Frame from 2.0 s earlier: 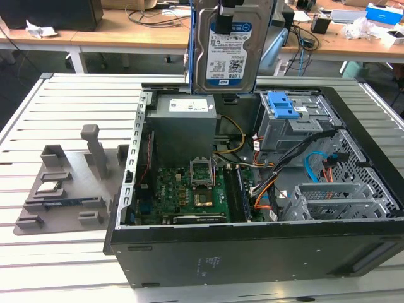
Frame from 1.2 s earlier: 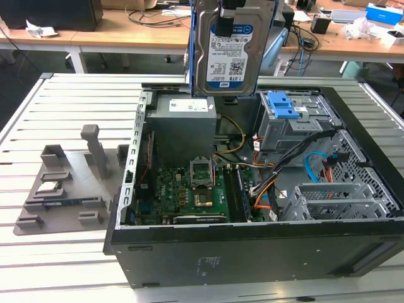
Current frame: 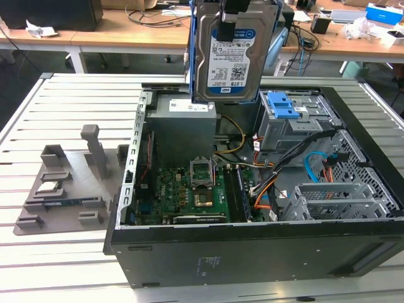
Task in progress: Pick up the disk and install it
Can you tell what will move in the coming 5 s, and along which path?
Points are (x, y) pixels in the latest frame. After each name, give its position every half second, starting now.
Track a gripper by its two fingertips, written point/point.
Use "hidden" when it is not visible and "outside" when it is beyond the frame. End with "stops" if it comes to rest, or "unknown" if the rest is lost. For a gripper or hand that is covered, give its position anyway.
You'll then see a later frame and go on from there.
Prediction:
hard disk in blue caddy: (232, 51) (233, 53) (234, 55) (234, 56) (235, 58) (236, 61) (236, 63) (237, 65) (238, 67) (238, 69) (239, 72)
black two-finger gripper: (225, 41)/(223, 34) (226, 44)/(224, 37) (226, 45)/(225, 39) (227, 47)/(225, 40) (227, 50)/(226, 42) (228, 52)/(226, 44) (228, 54)/(226, 46) (229, 56)/(227, 48) (230, 59)/(228, 50) (231, 61)/(229, 53) (232, 64)/(230, 55)

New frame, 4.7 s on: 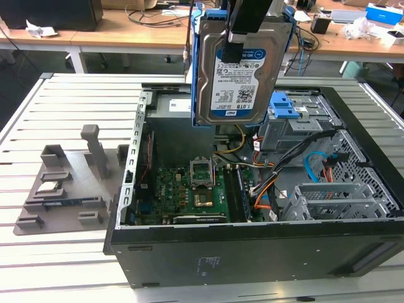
hard disk in blue caddy: (239, 70) (240, 73) (241, 77) (243, 84) (246, 95) (247, 101) (249, 111) (251, 123) (249, 133) (248, 137) (249, 138)
black two-finger gripper: (231, 62)/(229, 54) (232, 65)/(230, 56) (233, 70)/(231, 60) (235, 77)/(233, 67) (238, 88)/(236, 77) (240, 95)/(237, 84) (241, 106)/(239, 95) (242, 121)/(240, 108) (241, 130)/(238, 118) (240, 136)/(238, 123) (241, 137)/(239, 124)

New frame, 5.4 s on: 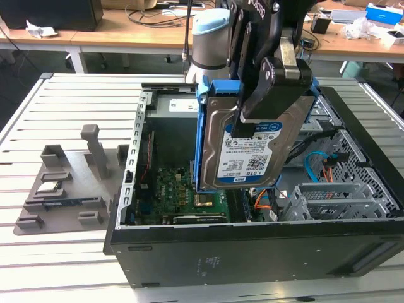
hard disk in blue caddy: (250, 138) (263, 138) (277, 138) (289, 138) (303, 138) (322, 138) (336, 137) (348, 137) (360, 137) (370, 137) (379, 137)
black two-finger gripper: (242, 137)/(240, 124) (257, 137)/(254, 124) (271, 137)/(267, 124) (285, 137)/(280, 124) (299, 136)/(294, 124) (320, 136)/(313, 124) (335, 136)/(328, 124) (347, 136)/(339, 124) (360, 136)/(352, 124) (371, 136)/(362, 124) (382, 137)/(372, 124)

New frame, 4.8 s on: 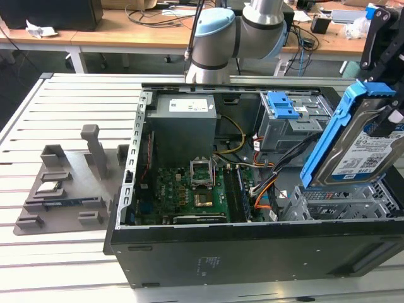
hard disk in blue caddy: (376, 137) (384, 138) (390, 139) (389, 141) (388, 143) (387, 144) (386, 144) (385, 145) (380, 145) (374, 146) (369, 148)
black two-finger gripper: (378, 136)/(369, 124) (387, 138)/(377, 125) (394, 139)/(384, 127) (393, 141)/(383, 129) (392, 143)/(381, 131) (390, 145)/(380, 132) (389, 145)/(379, 132) (388, 145)/(378, 133) (383, 146)/(373, 134) (376, 147)/(367, 135) (370, 149)/(362, 137)

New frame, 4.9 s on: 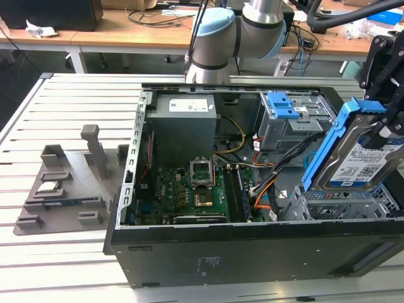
hard disk in blue caddy: (370, 147) (367, 150) (365, 153) (363, 156) (361, 159) (359, 162) (353, 170) (350, 174) (347, 179) (342, 187) (336, 195)
black two-finger gripper: (371, 148)/(362, 136) (367, 151)/(359, 140) (366, 155)/(357, 143) (364, 158)/(355, 146) (362, 161)/(353, 149) (359, 164)/(351, 152) (353, 172)/(345, 161) (349, 177)/(342, 166) (347, 181)/(340, 169) (347, 183)/(340, 170) (347, 184)/(340, 171)

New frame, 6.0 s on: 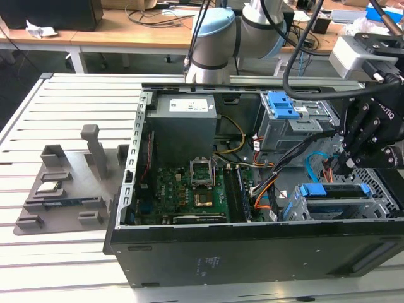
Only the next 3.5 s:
black two-finger gripper: (347, 187)/(340, 173) (347, 187)/(340, 173) (347, 187)/(340, 173) (347, 187)/(340, 173) (356, 186)/(347, 170) (365, 184)/(355, 168) (372, 182)/(361, 166) (375, 182)/(364, 166)

